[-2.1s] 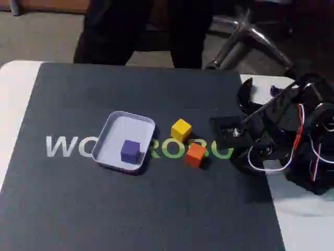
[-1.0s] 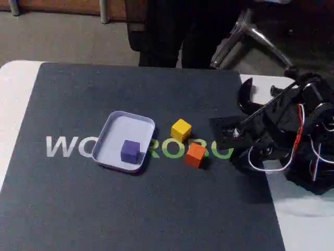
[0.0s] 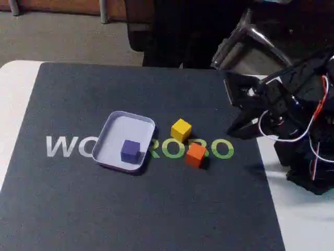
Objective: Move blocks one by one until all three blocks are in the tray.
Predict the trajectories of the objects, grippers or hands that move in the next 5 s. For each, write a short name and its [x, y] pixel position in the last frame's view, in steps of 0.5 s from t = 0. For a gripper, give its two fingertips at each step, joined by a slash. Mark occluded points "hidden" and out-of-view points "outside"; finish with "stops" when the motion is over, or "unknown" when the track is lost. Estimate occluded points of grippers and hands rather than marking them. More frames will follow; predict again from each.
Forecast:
orange cube: [196, 155] [196, 155] [196, 155] [196, 155] [196, 155] [195, 155] [188, 152] [171, 146] [129, 127] [125, 132] [111, 134]
gripper: [229, 135]/[229, 135] [236, 143]/[236, 143] [221, 145]/[221, 145] [207, 146]/[207, 151] [201, 149]/[199, 164] [198, 148]/[194, 166] [193, 149]/[190, 160] [172, 139]/[167, 147] [131, 120]/[121, 124] [130, 123]/[113, 132] [163, 110]/[154, 127]

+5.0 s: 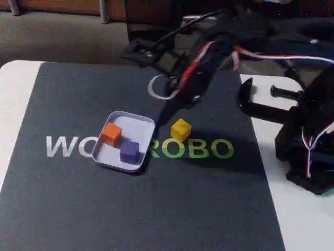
yellow cube: [181, 130] [181, 130] [179, 130] [166, 126] [153, 123] [140, 127] [134, 134] [134, 138] stops
gripper: [163, 110]/[154, 127] [190, 116]/[190, 135] [183, 123]/[181, 141] [177, 124]/[174, 134] [156, 120]/[150, 127] [141, 125]/[133, 133] [137, 124]/[123, 139] [174, 112]/[174, 112] [219, 160]/[219, 160] [237, 176]/[237, 176] [237, 175]/[237, 175]

